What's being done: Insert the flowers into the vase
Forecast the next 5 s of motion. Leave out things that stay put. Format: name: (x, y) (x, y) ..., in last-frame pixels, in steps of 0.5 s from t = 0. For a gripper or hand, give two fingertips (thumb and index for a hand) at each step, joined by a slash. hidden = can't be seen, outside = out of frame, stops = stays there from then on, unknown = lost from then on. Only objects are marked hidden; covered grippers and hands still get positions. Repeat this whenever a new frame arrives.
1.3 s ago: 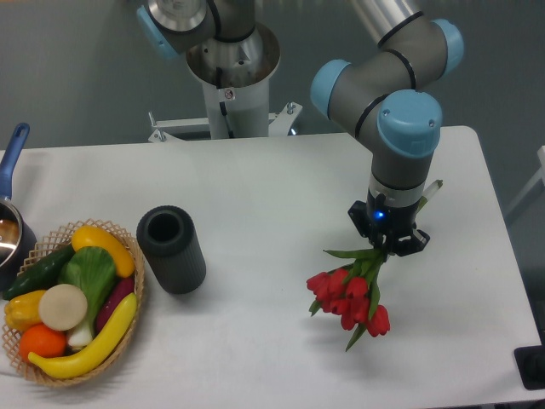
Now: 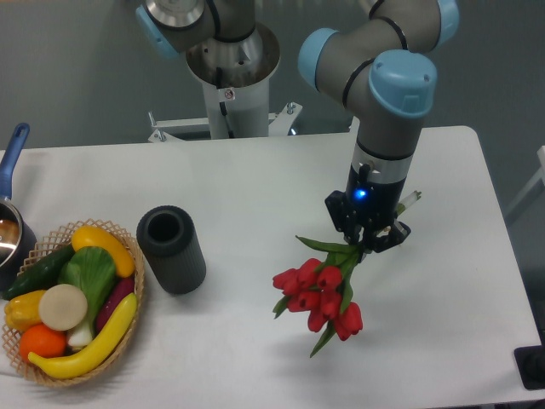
red tulip bouquet: (329, 285) (307, 287) (263, 293) (205, 290) (170, 264) (144, 225) (133, 190) (126, 158) (125, 171) (121, 188) (121, 206)
gripper: (355, 255)/(354, 254) (339, 258)/(338, 257) (300, 269)/(299, 268) (239, 274)/(239, 274) (209, 269)/(209, 269) (173, 237)/(173, 237) (150, 187)/(150, 187) (140, 181)/(140, 180) (141, 189)/(140, 188) (135, 202)/(135, 202) (136, 218)/(136, 218)

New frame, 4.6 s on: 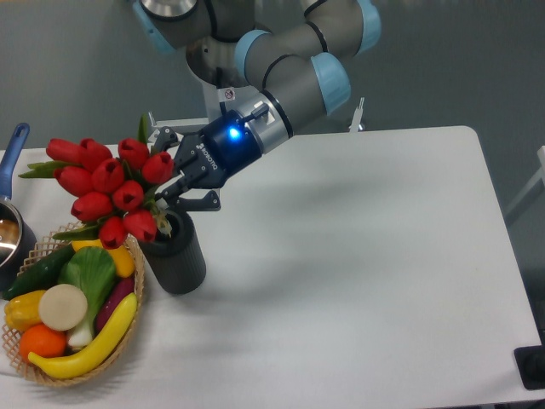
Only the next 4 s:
red tulip bouquet: (120, 193) (122, 210) (130, 228) (139, 227) (149, 231) (149, 231) (149, 231) (149, 231) (154, 289)
dark ribbed cylindrical vase: (171, 250) (171, 250) (171, 250) (171, 250) (171, 250) (171, 250) (171, 250) (171, 250) (176, 298)
human hand: outside outside outside outside outside outside (141, 354)/(164, 342) (145, 258)/(198, 231) (152, 307)/(196, 280)
gripper: (134, 205)/(134, 205) (137, 219)/(136, 218) (149, 237)/(147, 233) (161, 238)/(153, 225) (188, 244)/(157, 201) (220, 228)/(184, 189) (299, 200)/(251, 170) (373, 204)/(320, 186) (435, 241)/(384, 225)

